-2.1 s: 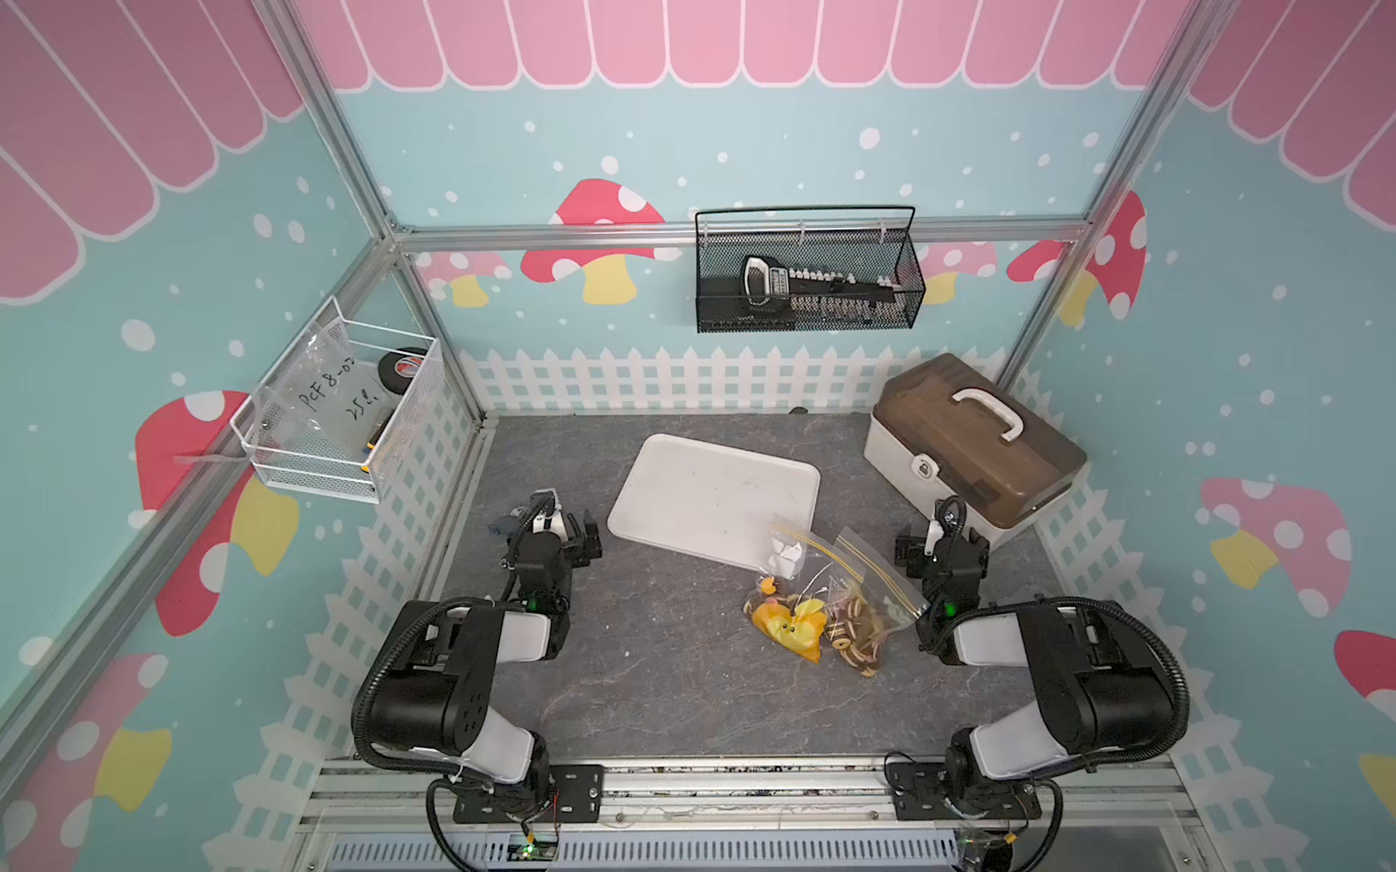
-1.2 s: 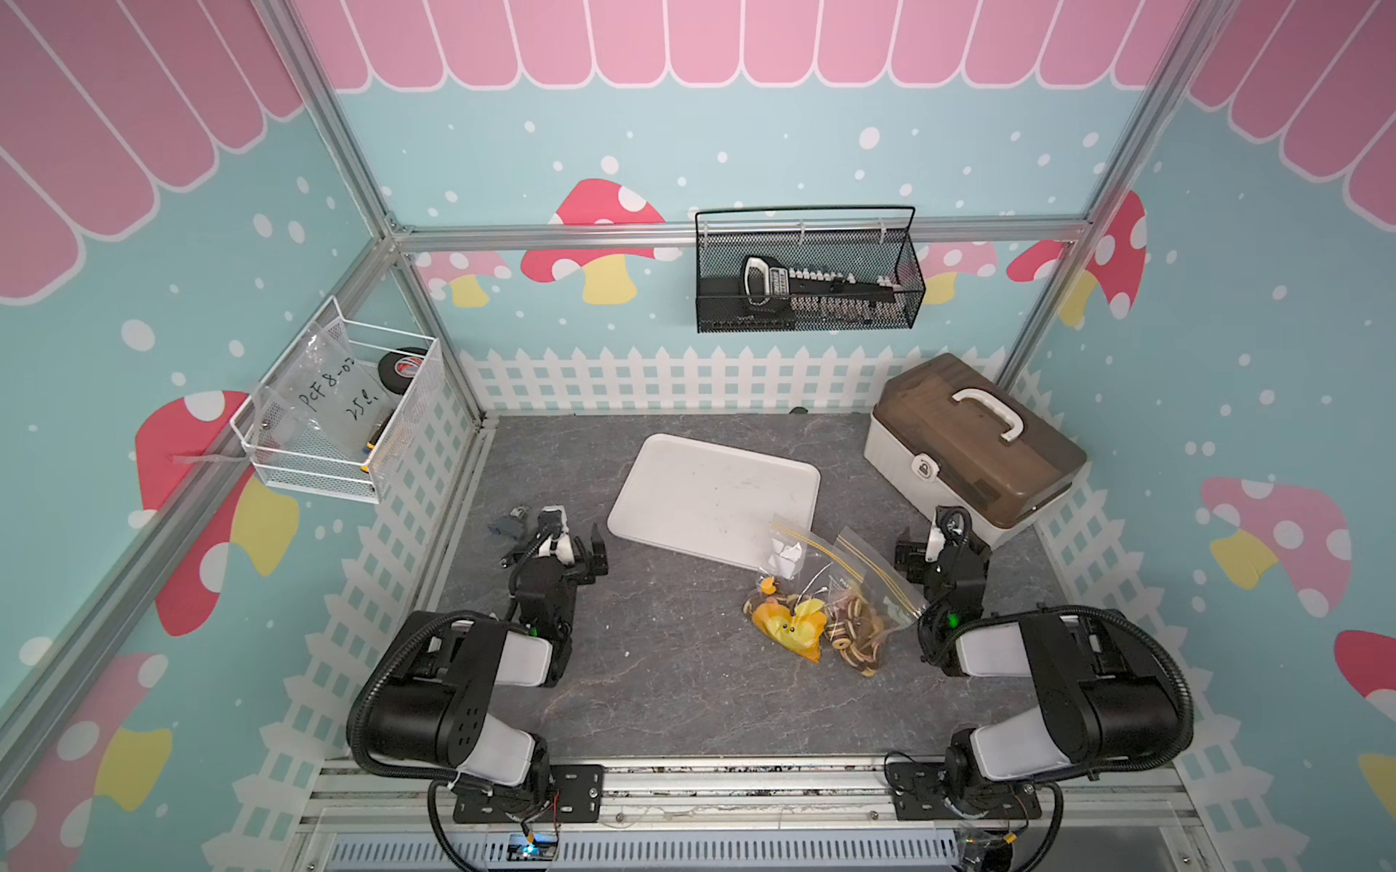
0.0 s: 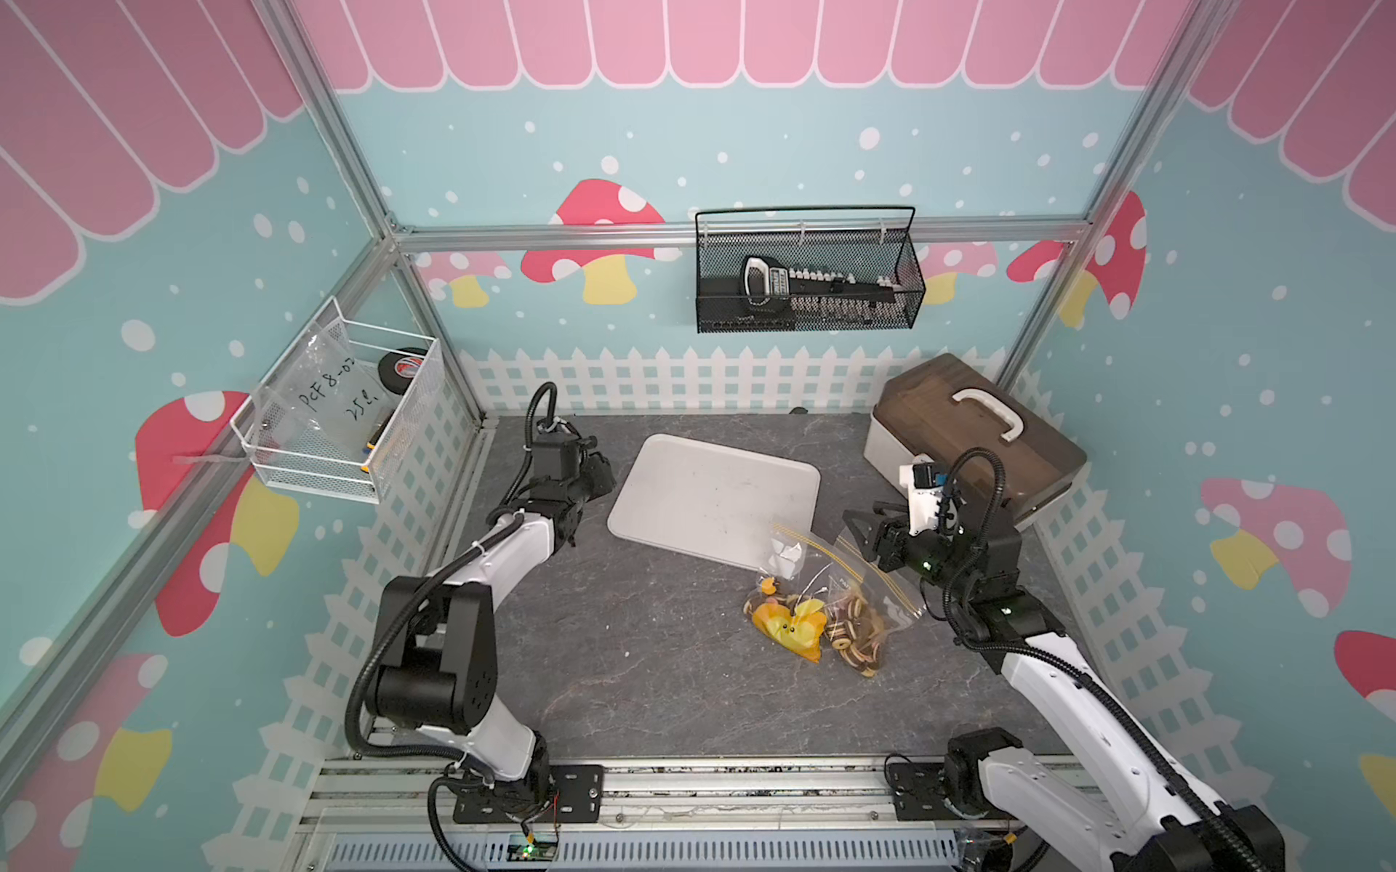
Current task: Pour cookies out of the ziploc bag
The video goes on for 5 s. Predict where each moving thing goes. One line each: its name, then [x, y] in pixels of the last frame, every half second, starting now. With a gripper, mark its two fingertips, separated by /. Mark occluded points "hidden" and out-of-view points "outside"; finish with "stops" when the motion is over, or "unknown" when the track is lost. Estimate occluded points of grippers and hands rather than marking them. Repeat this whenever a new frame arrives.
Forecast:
white plastic tray: [713, 501] [713, 501] [715, 502] [712, 499] [713, 502] [730, 517] stops
robot's left gripper: [581, 472]/[607, 462] [600, 494]/[619, 490] [615, 501]/[629, 500] [618, 520]/[621, 520] [618, 545]/[619, 545] [639, 544]/[639, 544] [616, 524]/[653, 528] [653, 559]/[701, 568] [640, 563]/[685, 571] stops
robot's right gripper: [845, 513]/[872, 506] [863, 531]/[896, 525] [867, 529]/[901, 523] [864, 529]/[899, 522] [863, 530]/[898, 523] [863, 531]/[897, 524] [857, 510]/[895, 500] [815, 520]/[836, 510] [807, 539]/[826, 529] [811, 535]/[823, 529] [814, 546]/[818, 544]

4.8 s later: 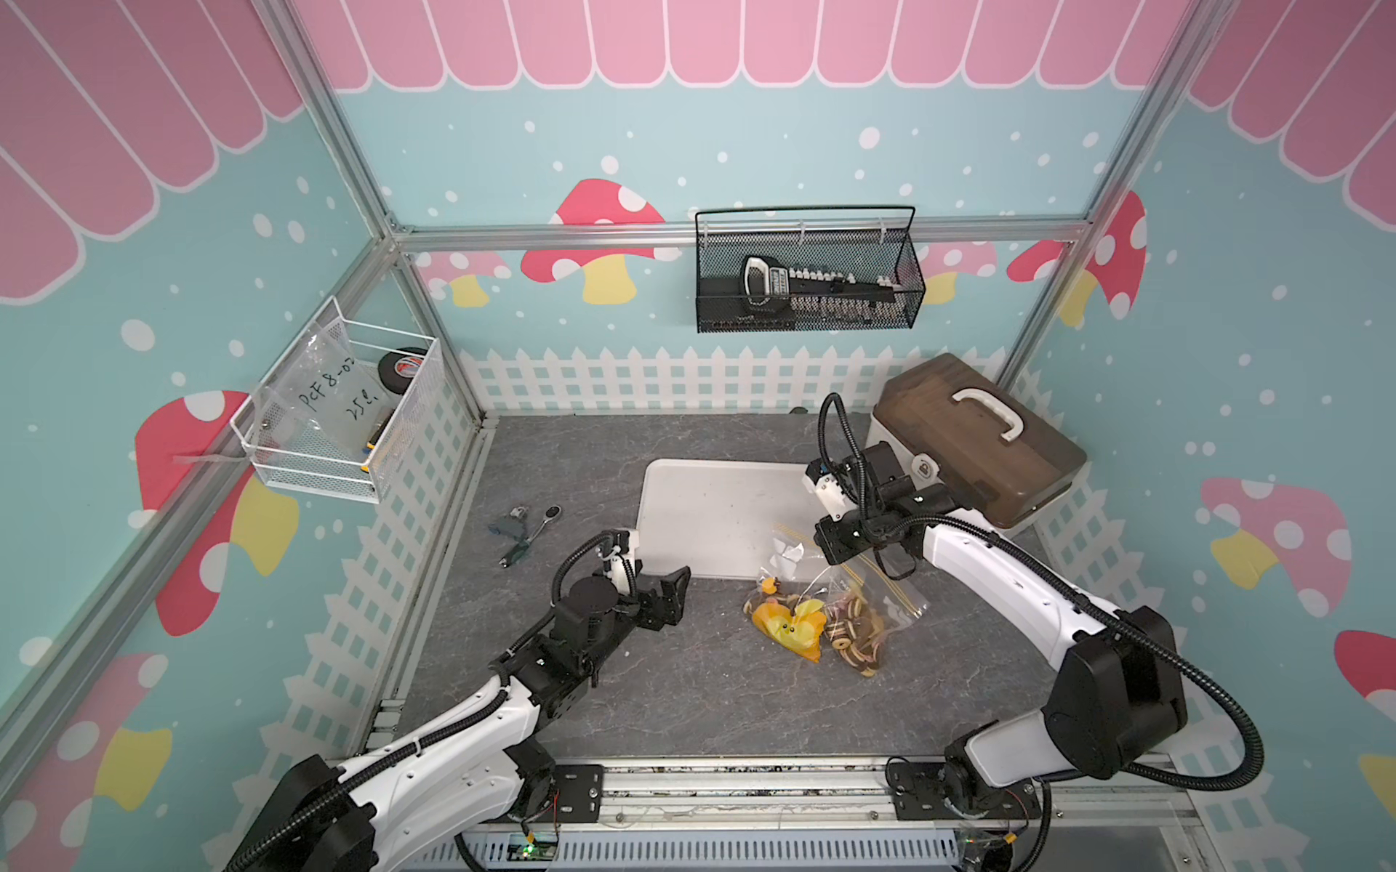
ziploc bag with yellow cookies: [800, 593] [793, 597] [774, 597] [763, 613] [764, 621] [768, 627] [772, 629] [777, 627] [778, 627] [763, 633] [749, 640]
robot's left gripper: [643, 564]/[689, 572] [645, 563]/[690, 571] [645, 562]/[690, 570] [647, 562]/[688, 569] [693, 586]/[714, 589] [753, 582]/[769, 584] [784, 573]/[784, 573] [789, 570]/[789, 570] [776, 581]/[776, 581] [747, 592]/[747, 592] [756, 592]/[756, 592]
robot's right gripper: [816, 541]/[819, 539] [815, 549]/[816, 548] [774, 564]/[775, 563] [762, 566]/[764, 565] [768, 597]/[770, 596] [776, 616]/[777, 616] [785, 614]/[795, 609] [801, 611]/[812, 605] [798, 609]/[810, 603] [780, 609]/[793, 602] [763, 616]/[777, 609]

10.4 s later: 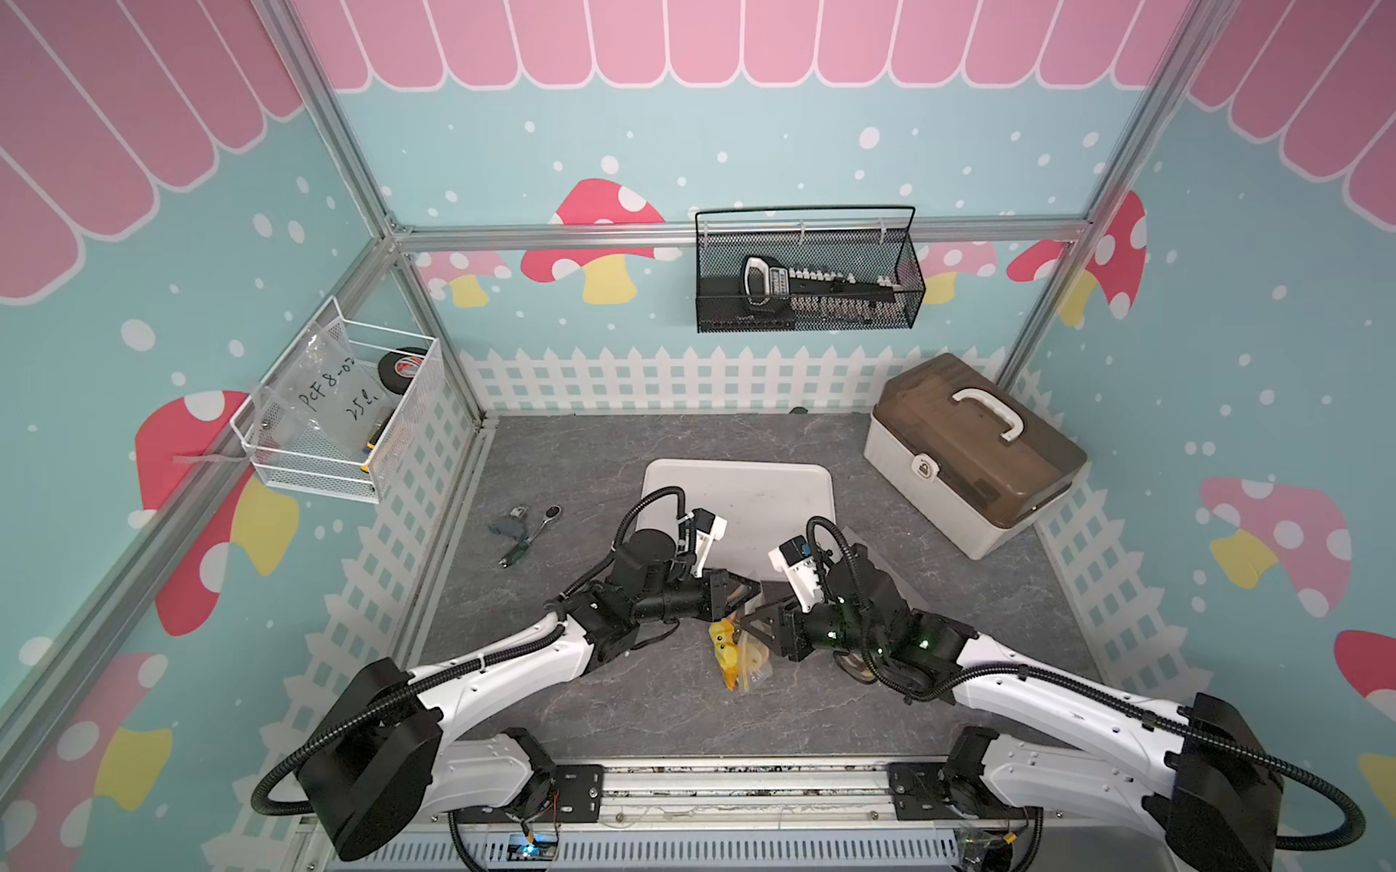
robot's left gripper: [759, 589]/[759, 589] [758, 588]/[758, 588] [758, 589]/[758, 589] [744, 591]/[760, 594] [723, 628]/[737, 631] [750, 620]/[764, 623] [777, 608]/[788, 610] [792, 599]/[802, 601] stops
robot's right gripper: [741, 622]/[754, 615] [738, 626]/[754, 617] [742, 622]/[753, 616] [750, 616]/[751, 615] [753, 614]/[754, 614] [803, 611]/[814, 605] [810, 624]/[830, 620] [800, 609]/[814, 607] [802, 609]/[814, 607] [795, 611]/[806, 609] [793, 614]/[794, 613]

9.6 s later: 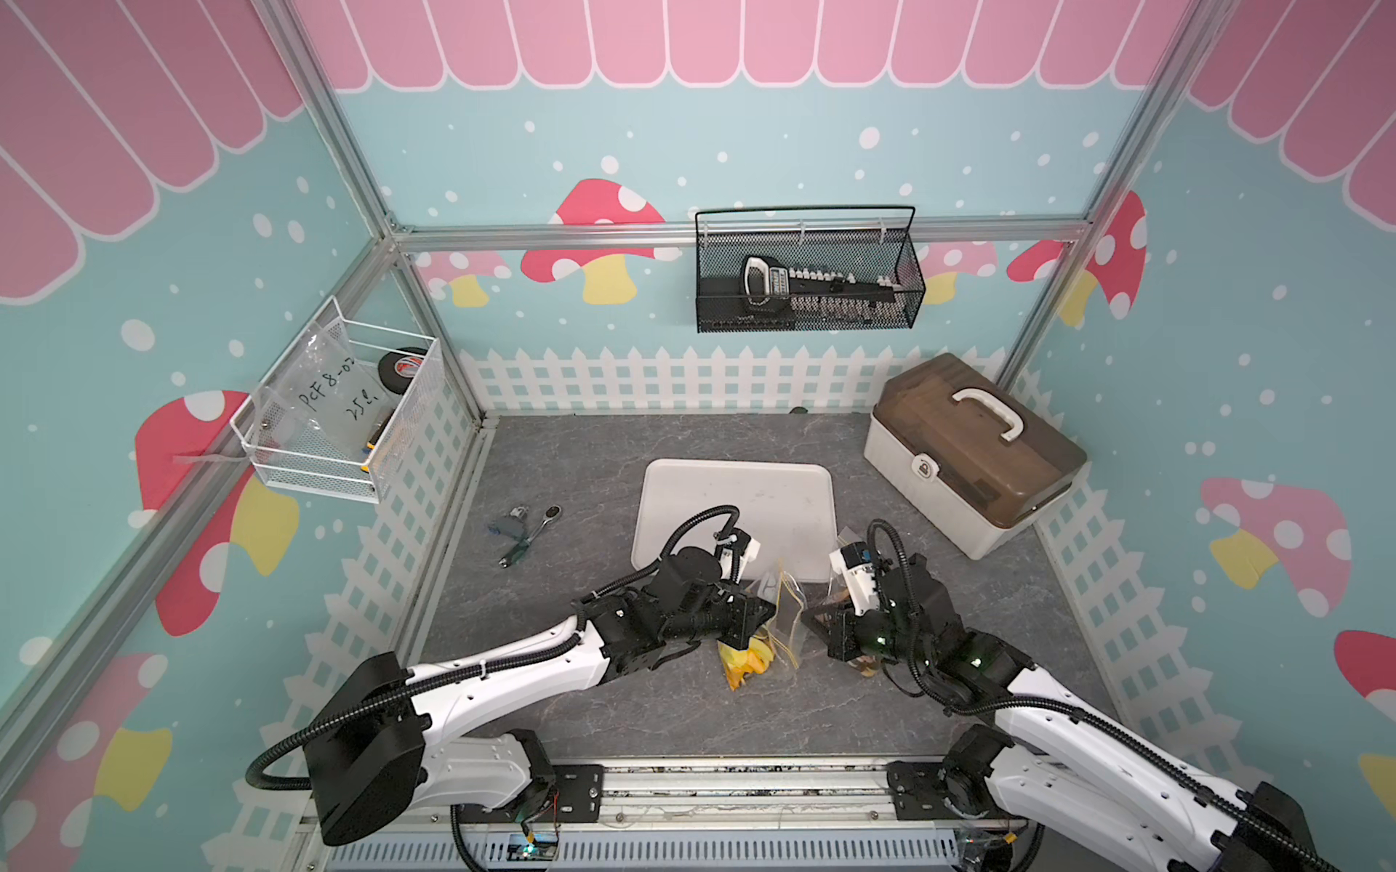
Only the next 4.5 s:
ziploc bag with yellow cookies: [763, 632] [757, 630] [756, 623] [755, 616] [752, 611] [739, 617] [733, 597] [700, 541] [708, 528] [730, 517]
robot's left gripper: [774, 610]/[774, 610] [777, 611]/[777, 611] [774, 612]/[774, 612] [767, 608]/[767, 608] [721, 598]/[721, 598] [708, 604]/[708, 604] [705, 583]/[705, 583] [687, 496]/[687, 496] [710, 492]/[710, 492] [714, 481]/[714, 481]
robot's right gripper: [802, 616]/[804, 616] [784, 604]/[802, 598] [777, 617]/[789, 613] [781, 604]/[782, 604] [759, 565]/[760, 564] [771, 565]/[773, 564] [759, 547]/[760, 546] [715, 472]/[716, 472] [752, 486]/[753, 486] [756, 473]/[760, 472]

